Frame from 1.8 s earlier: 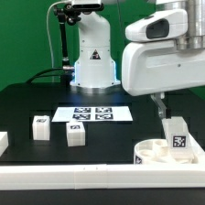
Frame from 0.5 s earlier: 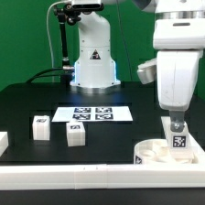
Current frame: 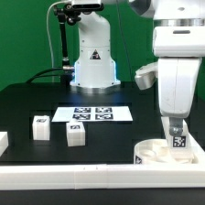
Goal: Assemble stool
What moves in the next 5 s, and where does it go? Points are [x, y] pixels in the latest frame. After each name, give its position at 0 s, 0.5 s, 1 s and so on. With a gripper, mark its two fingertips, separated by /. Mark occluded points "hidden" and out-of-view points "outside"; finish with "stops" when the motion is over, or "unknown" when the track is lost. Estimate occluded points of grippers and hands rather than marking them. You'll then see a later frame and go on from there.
white stool leg: [178, 140] [176, 140] [176, 140] [176, 140] [177, 140] [178, 141] [180, 141] [183, 141] [185, 141] stops
gripper: [176, 134]/[178, 122] [176, 131]/[178, 125] [171, 131]/[181, 125] [168, 130]/[184, 126] [166, 129]/[186, 126] [169, 127]/[190, 128] [173, 126]/[192, 129] [176, 125]/[190, 130] [180, 125]/[189, 131] [178, 121]/[195, 132] [177, 117]/[202, 127]

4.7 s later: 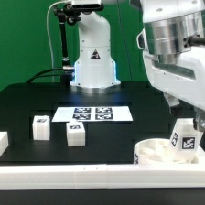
white stool leg: [186, 141] [186, 141] [186, 141] [186, 141] [186, 141] [185, 141] [183, 141] [180, 141] stops
gripper: [179, 116]/[200, 127] [174, 118]/[203, 126] [170, 118]/outside [169, 120]/outside [172, 125]/outside [175, 128]/[195, 118] [183, 128]/[189, 117] [188, 126]/[181, 116] [189, 126]/[180, 117] [186, 121]/[174, 113] [189, 127]/[165, 119]

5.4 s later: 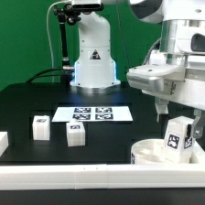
white stool leg: [180, 141] [179, 140] [176, 141] [174, 142] [170, 141] [169, 141] [168, 142] [163, 143] [154, 143] [150, 143] [150, 143]
round white stool seat: [160, 156] [159, 155] [157, 154] [156, 155] [155, 153] [155, 153] [158, 153] [162, 154] [163, 155] stops
gripper: [191, 135]/[166, 125] [183, 133]/[169, 128] [174, 134]/[168, 127] [168, 135]/[169, 128] [160, 134]/[171, 128] [157, 132]/[173, 128] [156, 131]/[176, 131] [154, 132]/[176, 133] [149, 130]/[167, 135] [147, 129]/[168, 137] [126, 107]/[164, 114]

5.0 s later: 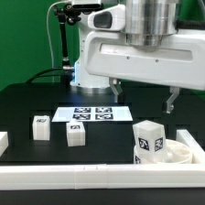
gripper: [126, 107]/[164, 114] [125, 105]/[163, 111] [84, 104]/[123, 103] [63, 104]/[101, 103] [54, 122]/[88, 122] [57, 123]/[91, 122] [59, 126]/[92, 124] [53, 126]/[85, 127] [55, 123]/[86, 123] [58, 124]/[89, 124] [58, 130]/[90, 129]

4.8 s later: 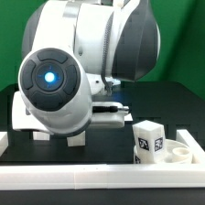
white stool leg: [76, 133] [76, 133] [76, 133] [75, 130] [78, 115] [82, 103] [90, 103] [106, 98] [125, 92] [140, 98] [158, 104]
gripper: [58, 126]/[89, 125] [61, 136]/[92, 135] [63, 138]/[89, 137] [68, 138]/[84, 137] [69, 116]/[86, 116] [73, 106]/[90, 107] [81, 104]/[99, 105] [98, 92]/[117, 92] [113, 88]/[133, 88] [144, 92]/[164, 91] [147, 97]/[167, 96]

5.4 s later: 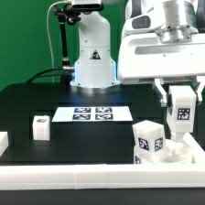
white stool leg: [181, 112] [181, 112] [186, 122] [186, 123] [186, 121] [185, 120] [185, 122] [185, 125] [184, 130] [183, 131] [182, 132]
gripper: [172, 104]/[192, 103] [171, 105]/[191, 104] [177, 114]/[197, 113] [177, 115]/[197, 115] [178, 113]/[198, 112] [177, 112]/[196, 111] [177, 114]/[196, 113] [177, 116]/[196, 116] [177, 122]/[195, 122] [174, 124]/[193, 124] [168, 125]/[199, 125]

